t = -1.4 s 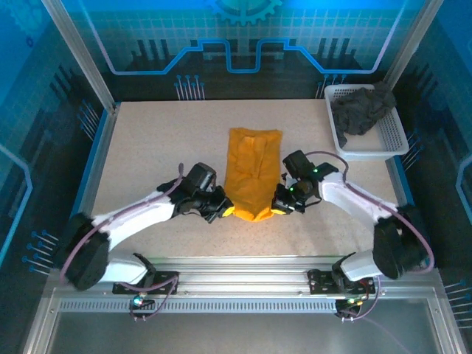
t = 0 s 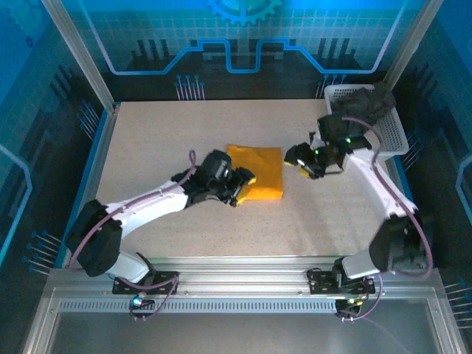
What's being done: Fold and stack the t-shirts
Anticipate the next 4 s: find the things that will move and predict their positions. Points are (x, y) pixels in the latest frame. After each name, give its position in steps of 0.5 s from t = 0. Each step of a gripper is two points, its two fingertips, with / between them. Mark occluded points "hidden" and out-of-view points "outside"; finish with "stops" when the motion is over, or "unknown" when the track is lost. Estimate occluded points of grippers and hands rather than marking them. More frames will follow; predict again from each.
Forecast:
orange t-shirt: (254, 173) (254, 173) (218, 149) (178, 136) (156, 129) stops
robot's left gripper: (244, 194)/(253, 180) (258, 201)/(261, 187) (227, 167)/(227, 166) (164, 144)/(165, 143) (155, 157)/(161, 138) (150, 161)/(168, 140) (138, 189)/(164, 182) (142, 171)/(166, 165) (150, 163)/(174, 161)
robot's right gripper: (286, 162)/(298, 171) (291, 185)/(301, 193) (293, 190)/(303, 198) (290, 188)/(300, 196) (281, 169)/(298, 182) (301, 141)/(320, 155) (318, 185)/(345, 187) (311, 165)/(337, 164) (308, 167)/(333, 165)

